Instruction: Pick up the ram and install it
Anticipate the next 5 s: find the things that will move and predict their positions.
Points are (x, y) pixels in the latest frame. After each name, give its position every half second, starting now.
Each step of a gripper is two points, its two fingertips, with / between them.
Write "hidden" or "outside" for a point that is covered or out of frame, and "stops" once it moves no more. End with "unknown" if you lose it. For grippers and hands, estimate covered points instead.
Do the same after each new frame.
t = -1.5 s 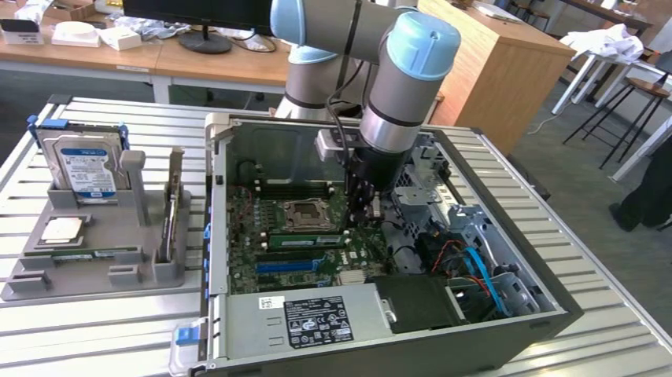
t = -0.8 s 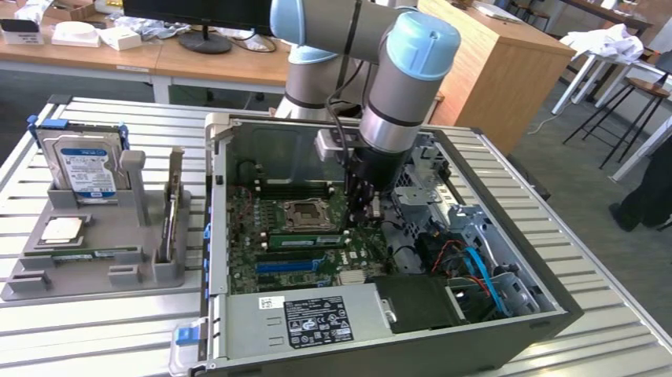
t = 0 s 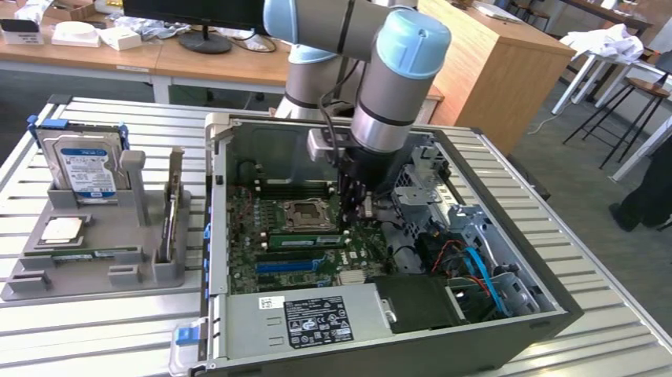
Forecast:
gripper: (342, 225)/(342, 225) (336, 225)/(336, 225) (330, 225)/(330, 225) (325, 225)/(325, 225) (317, 225)/(317, 225) (309, 226)/(309, 226) (301, 226)/(301, 226) (295, 226)/(295, 226) stops

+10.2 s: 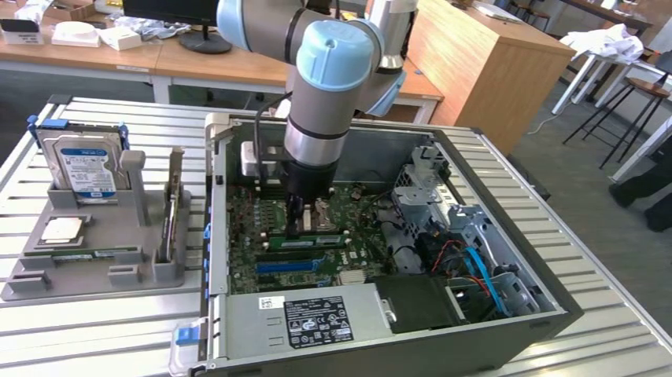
gripper: (291, 236)/(291, 236) (291, 236)/(291, 236) (291, 237)/(291, 237) (291, 237)/(291, 237) (291, 236)/(291, 236) (292, 232)/(292, 232) (293, 227)/(293, 227) (294, 221)/(294, 221) (296, 215)/(296, 215) (297, 209)/(297, 209) (298, 203)/(298, 203)

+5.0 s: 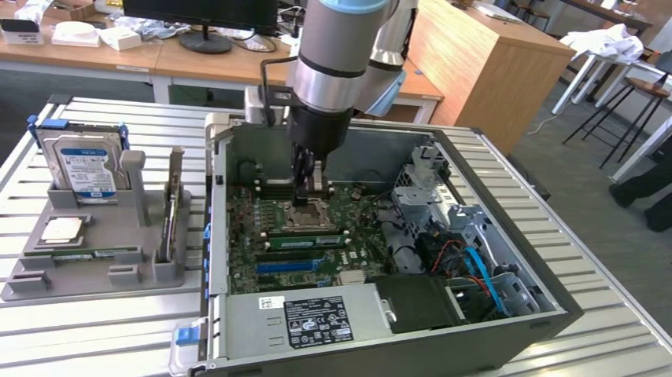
gripper: (298, 203)/(298, 203) (299, 198)/(299, 198) (300, 193)/(300, 193) (301, 188)/(301, 188) (302, 183)/(303, 183) (303, 183)/(303, 183) (303, 183)/(303, 183) (307, 182)/(307, 183) (319, 182)/(319, 183) (327, 182)/(327, 183) (331, 182)/(331, 183)

